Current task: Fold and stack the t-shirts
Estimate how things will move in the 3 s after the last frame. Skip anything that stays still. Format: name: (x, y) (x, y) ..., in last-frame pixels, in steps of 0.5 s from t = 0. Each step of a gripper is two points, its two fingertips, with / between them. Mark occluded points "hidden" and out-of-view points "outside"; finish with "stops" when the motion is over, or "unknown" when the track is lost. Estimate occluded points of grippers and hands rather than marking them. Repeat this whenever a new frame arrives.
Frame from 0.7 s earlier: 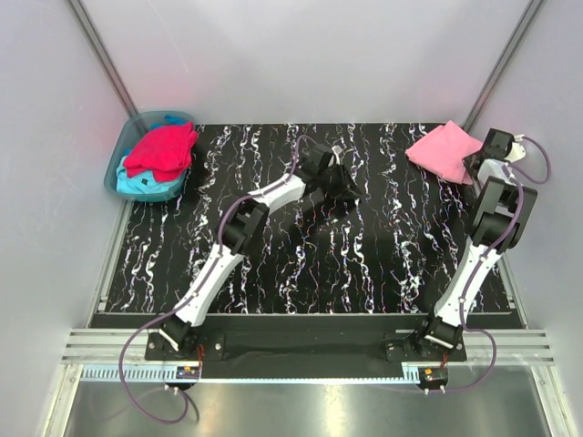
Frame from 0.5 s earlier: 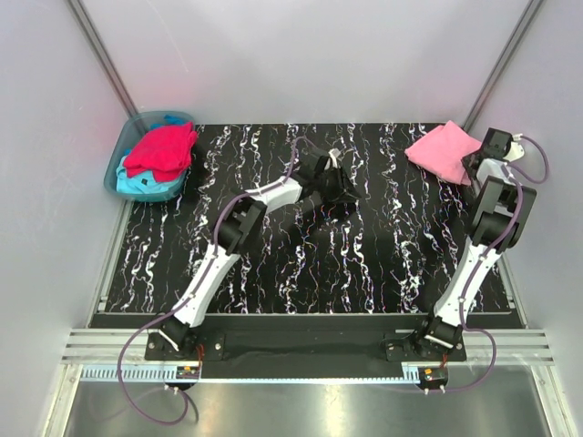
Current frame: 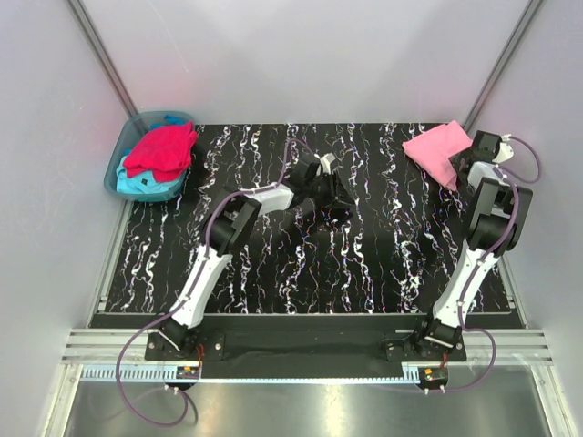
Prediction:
robot's left gripper: (349, 206)/(354, 203) (335, 203)/(340, 201) (315, 199)/(321, 196) (311, 217)/(317, 216) (302, 220)/(310, 220) (268, 198)/(285, 197) (259, 219)/(277, 217)
robot's right gripper: (454, 162)/(460, 172) (466, 136)/(474, 151) (414, 156)/(420, 170) (411, 156)/(416, 171) (397, 154)/(402, 168) (346, 157)/(358, 167) (340, 196)/(356, 203)

